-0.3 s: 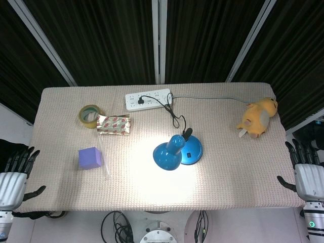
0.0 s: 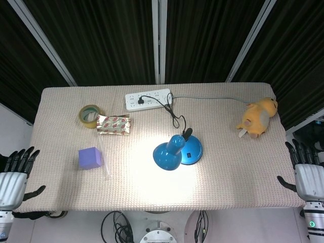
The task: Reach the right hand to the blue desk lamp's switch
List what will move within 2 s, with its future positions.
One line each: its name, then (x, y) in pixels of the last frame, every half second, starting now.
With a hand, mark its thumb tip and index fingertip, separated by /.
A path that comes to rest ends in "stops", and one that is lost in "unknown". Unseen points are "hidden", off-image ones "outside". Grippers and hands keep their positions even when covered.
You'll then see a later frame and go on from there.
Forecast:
right robot hand: (278, 177)/(286, 142) (256, 176)/(255, 147) (227, 175)/(220, 152) (203, 174)/(192, 155) (200, 173)/(188, 154)

